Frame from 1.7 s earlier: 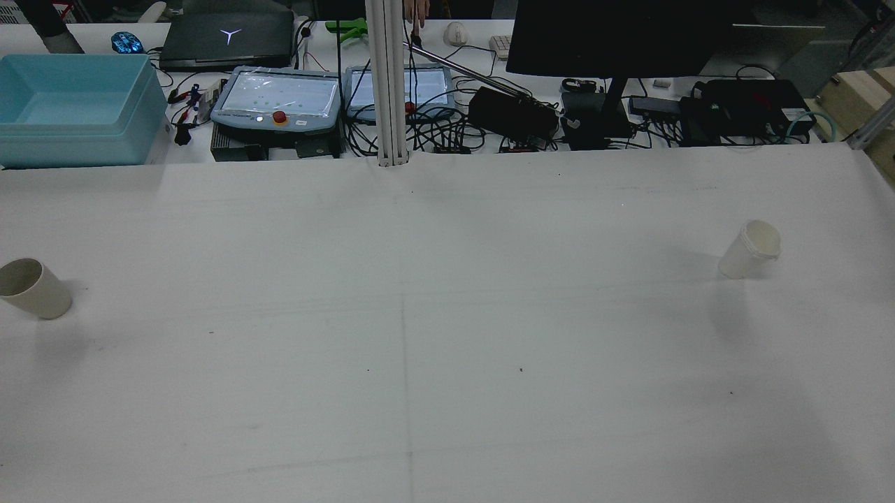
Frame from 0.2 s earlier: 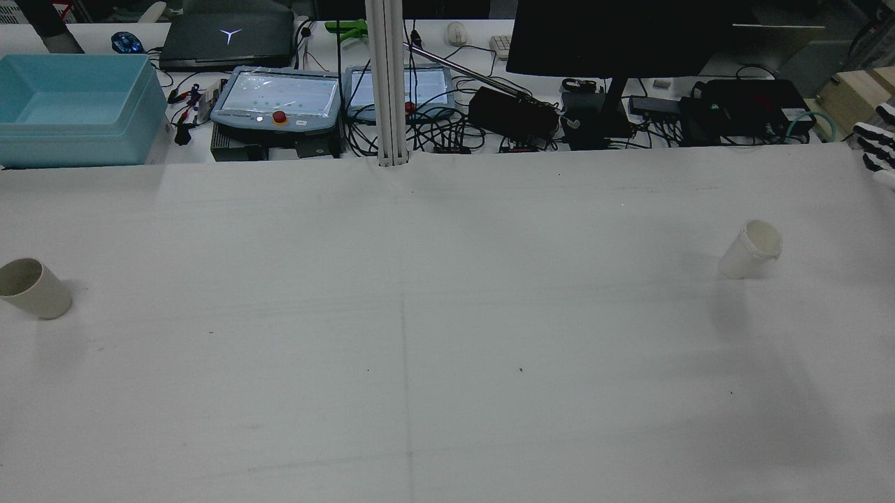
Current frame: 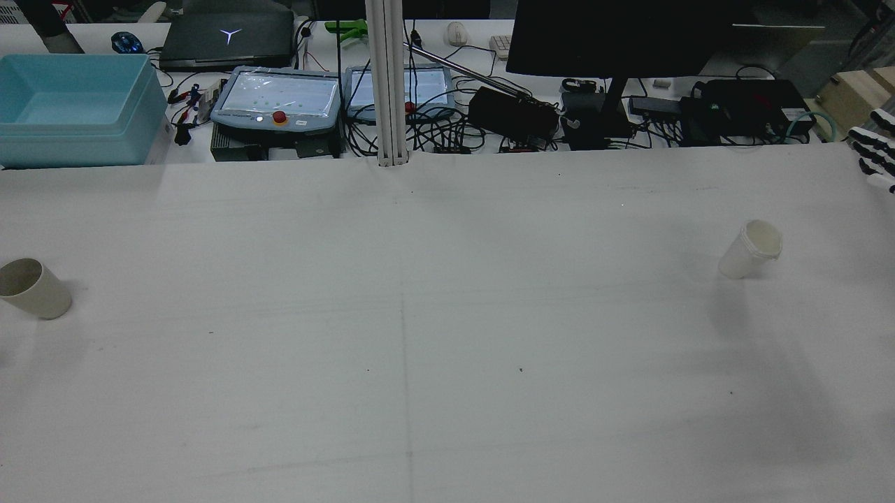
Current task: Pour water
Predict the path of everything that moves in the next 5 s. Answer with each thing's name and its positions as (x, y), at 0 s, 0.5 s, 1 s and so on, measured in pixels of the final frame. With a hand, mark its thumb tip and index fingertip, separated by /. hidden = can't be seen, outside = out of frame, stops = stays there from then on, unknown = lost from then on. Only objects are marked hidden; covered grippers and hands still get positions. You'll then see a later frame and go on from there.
beige cup: (35, 289) (36, 287) (39, 285) (38, 286) (41, 279) (55, 253) (67, 231) (74, 216) (67, 217) (60, 219) (55, 224)
left robot hand: outside (31, 330)/(70, 231) (38, 328)/(76, 229) (46, 327)/(77, 228) (58, 315)/(81, 221) (78, 280)/(96, 199) (91, 254)/(109, 174) (99, 237)/(115, 157) (93, 239)/(108, 158) (87, 241)/(101, 159) (81, 246)/(97, 164)
right robot hand: (870, 179)/(850, 131) (886, 190)/(844, 135) (873, 184)/(851, 134) (875, 183)/(857, 133) (876, 185)/(859, 134) (866, 193)/(850, 144) (838, 232)/(825, 172) (809, 262)/(798, 195) (781, 266)/(770, 201) (754, 270)/(743, 207) (730, 262)/(709, 214)

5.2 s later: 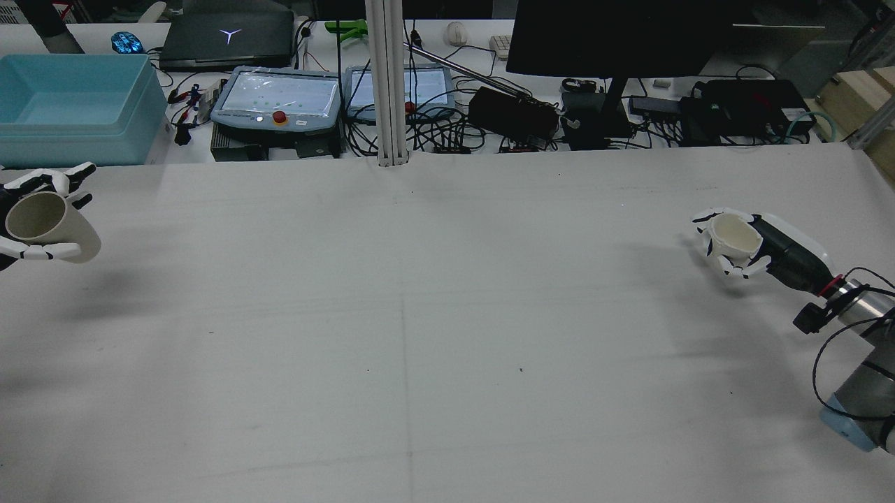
beige cup: (53, 228) (170, 223) (330, 233) (416, 232) (411, 217) (392, 210) (317, 232) (195, 240) (113, 240) (83, 248) (81, 254)
translucent white cup: (731, 240) (759, 137) hidden hidden hidden (439, 141) (511, 104) (684, 55) (796, 93) (837, 181) (842, 193)
left robot hand: (78, 250)/(95, 166) (193, 247)/(211, 169) (352, 257)/(367, 188) (437, 255)/(447, 190) (433, 238)/(435, 172) (414, 230)/(410, 163) (339, 254)/(355, 185) (214, 262)/(243, 190) (133, 263)/(168, 186) (104, 274)/(139, 194) (100, 280)/(135, 201)
right robot hand: (720, 258)/(692, 221) (738, 158)/(709, 109) outside outside outside (446, 182)/(402, 127) (504, 146)/(459, 100) (654, 88)/(627, 27) (764, 114)/(749, 51) (813, 196)/(799, 149) (818, 207)/(805, 158)

